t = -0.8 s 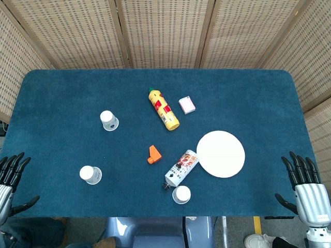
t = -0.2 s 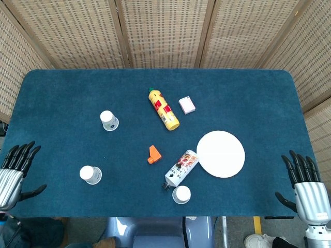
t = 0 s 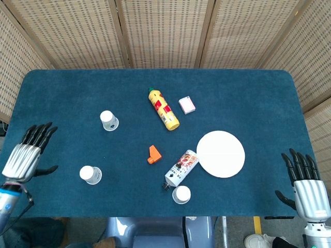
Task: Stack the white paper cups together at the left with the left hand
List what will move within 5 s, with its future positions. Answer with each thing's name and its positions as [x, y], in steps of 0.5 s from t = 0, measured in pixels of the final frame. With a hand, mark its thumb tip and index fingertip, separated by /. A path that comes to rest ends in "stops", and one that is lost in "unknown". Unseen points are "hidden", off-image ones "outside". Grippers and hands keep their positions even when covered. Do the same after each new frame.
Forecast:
white paper cup: [109, 121] [109, 121] [109, 121] [109, 121] [105, 122] [87, 140] [73, 165] [77, 171] [83, 174] [90, 175] [90, 175]
left robot hand: [58, 166]/[57, 127] [90, 131]/[98, 100] [99, 128]/[105, 104] [106, 125]/[110, 107] [102, 127]/[106, 109] [80, 147]/[86, 128] [66, 173]/[73, 153] [70, 178]/[79, 159] [76, 180]/[86, 159] [87, 177]/[107, 144] [139, 183]/[155, 169]
right robot hand: [276, 191]/[282, 154] [280, 185]/[288, 148] [283, 183]/[291, 146] [285, 182]/[294, 145] [283, 183]/[293, 146] [280, 186]/[289, 148] [280, 188]/[290, 150] [281, 189]/[290, 151] [281, 189]/[291, 151] [282, 189]/[292, 151] [285, 187]/[297, 149]

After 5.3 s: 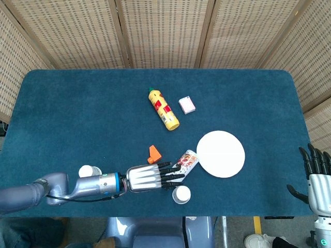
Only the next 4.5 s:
white paper cup: [182, 195] [182, 195] [182, 195] [182, 195] hidden [96, 154] [85, 163] [80, 170] [84, 173] [88, 174]
left robot hand: [170, 187]/[183, 184] [182, 194]/[200, 192] [181, 197]/[195, 196] [180, 197]/[196, 195] [170, 179]/[187, 176] [103, 165]/[120, 151] [76, 170]/[93, 154] [72, 178]/[90, 160] [74, 180]/[93, 162] [77, 179]/[100, 155]
right robot hand: [287, 185]/[300, 148] [290, 183]/[304, 146] [295, 183]/[312, 146] [297, 183]/[315, 146] [293, 185]/[309, 148] [280, 188]/[289, 150] [277, 188]/[284, 151] stops

